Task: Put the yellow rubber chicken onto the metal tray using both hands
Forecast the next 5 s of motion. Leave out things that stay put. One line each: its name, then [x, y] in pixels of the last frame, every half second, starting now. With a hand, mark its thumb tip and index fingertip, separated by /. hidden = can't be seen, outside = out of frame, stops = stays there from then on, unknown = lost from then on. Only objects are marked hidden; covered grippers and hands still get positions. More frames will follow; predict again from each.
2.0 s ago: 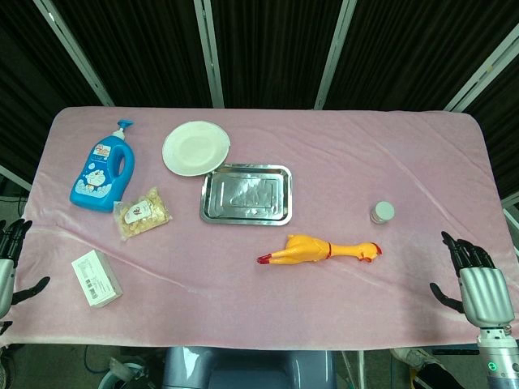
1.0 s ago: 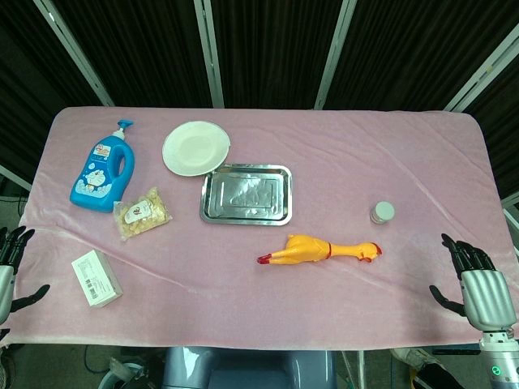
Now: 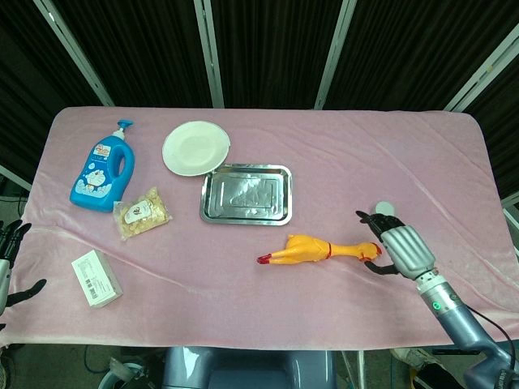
yellow rubber chicken: [315, 250] [315, 250] [315, 250] [315, 253] [315, 257] [291, 260] [273, 254] [267, 250] [266, 250] [268, 249] [269, 247]
left robot hand: [45, 280]/[31, 224] [44, 280]/[28, 223] [43, 282]/[28, 225] [42, 284]/[28, 229] [71, 279]/[65, 226] [132, 268]/[136, 217] [192, 270]/[204, 220] [228, 270]/[241, 221] [242, 258]/[252, 229] [246, 254]/[255, 226] [243, 258]/[255, 207]
right robot hand: [366, 263]/[357, 212] [351, 270]/[340, 233] [346, 265]/[337, 239] [338, 261]/[339, 248] [338, 267]/[340, 255] [316, 270]/[318, 257] [299, 265]/[300, 252] [292, 261]/[294, 248] [290, 263]/[293, 250] [292, 263]/[294, 250] [294, 259]/[297, 247]

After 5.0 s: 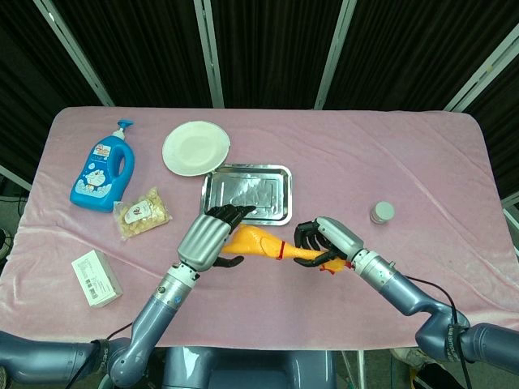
yellow rubber chicken: [269, 247] [268, 246] [268, 250] [267, 249] [269, 245] [267, 247] [268, 248] [272, 248] [276, 246] [274, 227] [262, 200]
left robot hand: [243, 258]/[255, 207] [243, 259]/[253, 214] [246, 256]/[253, 228] [245, 256]/[251, 228] [245, 255]/[251, 204] [248, 258]/[254, 218] [248, 254]/[253, 222] [249, 257]/[249, 204] [246, 257]/[241, 193] [216, 255]/[207, 189] [168, 247]/[151, 182]
right robot hand: [294, 259]/[297, 247] [293, 259]/[295, 246] [292, 263]/[294, 250] [291, 260]/[294, 247] [293, 257]/[296, 245] [292, 260]/[295, 248] [293, 262]/[295, 249] [296, 261]/[300, 248] [301, 259]/[304, 247] [298, 242]/[303, 230] [283, 215]/[290, 203]

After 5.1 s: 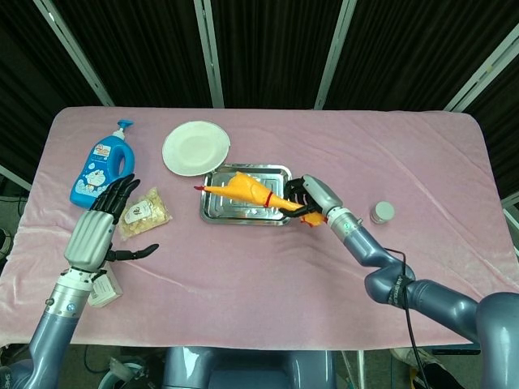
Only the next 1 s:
left robot hand: [158, 246]/[139, 181] [142, 242]/[121, 180] [137, 240]/[115, 180]
right robot hand: [280, 210]/[286, 198] [277, 205]/[282, 193] [272, 209]/[277, 178]

